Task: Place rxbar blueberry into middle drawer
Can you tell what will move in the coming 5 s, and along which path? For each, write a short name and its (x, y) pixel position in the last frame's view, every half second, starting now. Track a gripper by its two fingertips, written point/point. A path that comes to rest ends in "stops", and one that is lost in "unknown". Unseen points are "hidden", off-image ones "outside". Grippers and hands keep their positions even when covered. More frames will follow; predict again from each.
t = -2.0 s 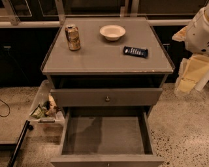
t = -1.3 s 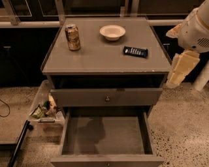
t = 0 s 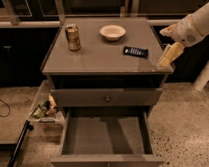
robot gripper: (159, 67)/(160, 32) (157, 66)/(159, 31) (149, 63)/(154, 29) (144, 59)/(153, 30) (139, 55)/(152, 30) (139, 55)/(152, 29) (139, 56)/(152, 31) (140, 57)/(152, 36) (140, 57)/(152, 38) (138, 57)/(150, 38) (137, 59)/(148, 39)

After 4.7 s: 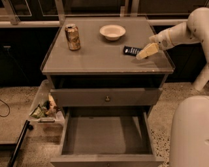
dark blue rxbar blueberry snack bar: (136, 52) (136, 52) (136, 52) (136, 52) (136, 51) (136, 50) (136, 50) (136, 50) (137, 49) (141, 47) (150, 46)
robot gripper: (137, 58)/(149, 38) (137, 60)/(147, 40) (136, 59)/(145, 43) (136, 56)/(142, 45) (137, 53)/(140, 46) (137, 53)/(140, 45) (137, 53)/(140, 45) (137, 53)/(140, 45) (139, 51)/(141, 43) (143, 49)/(145, 41) (152, 49)/(154, 39)

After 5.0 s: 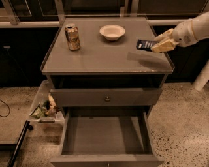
dark blue rxbar blueberry snack bar: (150, 46) (152, 63) (155, 79) (154, 93) (146, 101) (138, 107) (133, 112) (129, 116) (125, 120) (120, 125) (118, 128)
robot gripper: (152, 49)/(154, 39) (154, 67)/(156, 56) (157, 85)/(159, 73) (155, 99)/(158, 87) (147, 107)/(149, 95) (139, 113)/(142, 102) (134, 117)/(136, 106) (130, 121)/(132, 110) (126, 125)/(127, 115) (121, 130)/(123, 119) (118, 132)/(120, 122)

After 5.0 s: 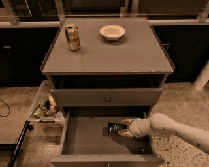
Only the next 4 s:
dark blue rxbar blueberry snack bar: (118, 128) (118, 128) (117, 129) (117, 130) (117, 131) (117, 133) stops
robot gripper: (118, 132)/(120, 122) (118, 133)/(120, 123) (117, 134)/(120, 124) (117, 134)/(119, 124) (118, 138)/(121, 122) (119, 143)/(123, 119) (125, 145)/(130, 114) (135, 145)/(140, 110) (144, 144)/(149, 105)

